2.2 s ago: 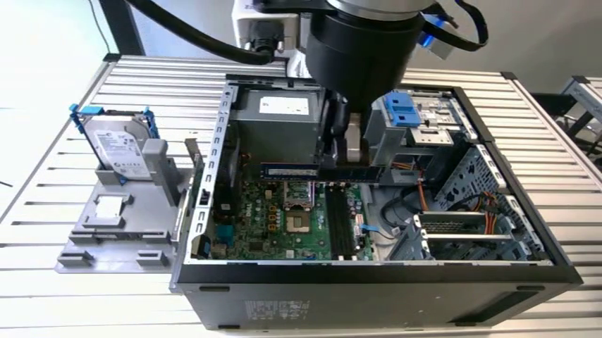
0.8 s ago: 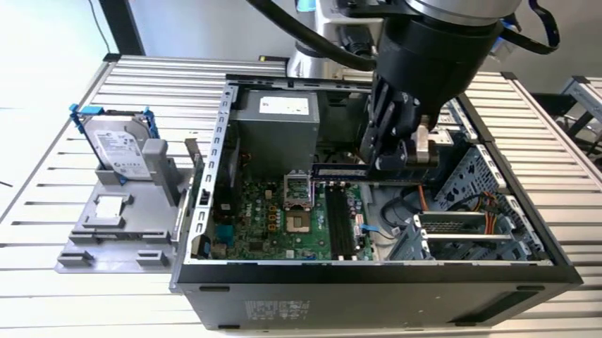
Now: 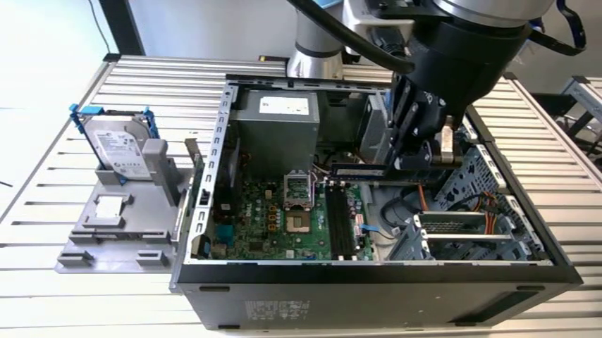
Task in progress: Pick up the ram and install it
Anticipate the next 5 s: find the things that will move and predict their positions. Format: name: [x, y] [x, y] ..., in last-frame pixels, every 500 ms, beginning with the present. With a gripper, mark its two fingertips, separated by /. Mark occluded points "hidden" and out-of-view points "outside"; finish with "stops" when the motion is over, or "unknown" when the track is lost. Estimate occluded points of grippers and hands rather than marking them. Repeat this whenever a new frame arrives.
blue RAM stick: [390, 174] [393, 173] [396, 173] [393, 164] [389, 152] [385, 143] [383, 136] stops
gripper: [390, 172]/[390, 172] [396, 172]/[396, 172] [397, 172]/[397, 172] [394, 164]/[394, 164] [390, 153]/[390, 153] [387, 143]/[387, 143] [385, 136]/[385, 136] stops

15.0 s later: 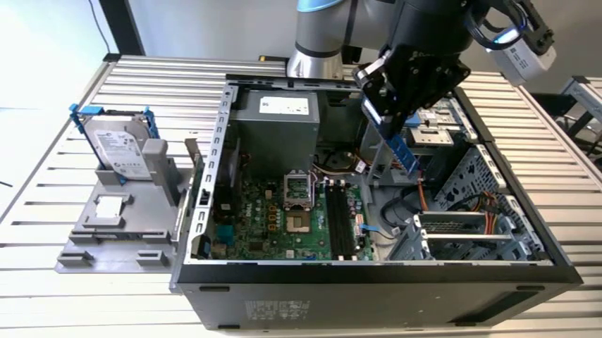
blue RAM stick: [389, 133] [389, 134] [389, 134] [389, 135] [389, 136] [387, 139] [385, 143] [385, 143] [385, 143] [384, 144] [383, 147]
gripper: [388, 133]/[388, 133] [388, 133]/[388, 133] [388, 133]/[388, 133] [389, 133]/[389, 133] [388, 134]/[388, 134] [386, 139]/[386, 139] [385, 142]/[385, 142] [385, 142]/[385, 142] [385, 142]/[385, 142] stops

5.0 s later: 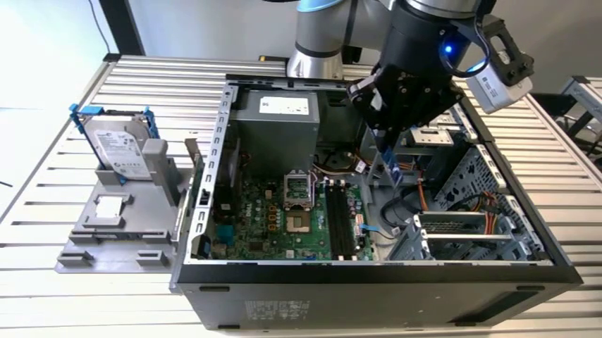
blue RAM stick: [383, 147] [381, 152] [379, 157] [377, 161] [375, 166] [373, 171] [370, 175] [367, 179] [365, 183] [363, 187] [361, 190]
gripper: [383, 146]/[383, 146] [382, 150]/[382, 150] [381, 153]/[381, 153] [379, 157]/[379, 157] [377, 162]/[377, 162] [374, 166]/[374, 166] [368, 169]/[368, 169] [366, 170]/[366, 170] [365, 174]/[365, 174] [363, 178]/[363, 178] [362, 182]/[362, 182]

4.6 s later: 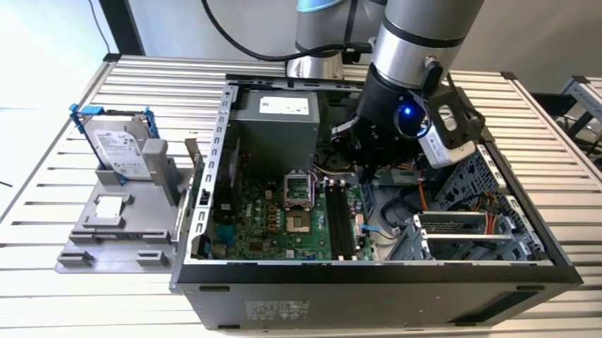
blue RAM stick: [363, 187] [361, 191] [360, 195] [359, 199] [358, 203] [357, 207] [355, 212] [354, 215] [353, 218] stops
gripper: [363, 179]/[363, 179] [362, 183]/[362, 183] [360, 186]/[360, 186] [359, 190]/[359, 190] [359, 196]/[359, 196] [358, 200]/[358, 200] [356, 203]/[356, 203] [355, 207]/[355, 207] [354, 210]/[354, 210] stops

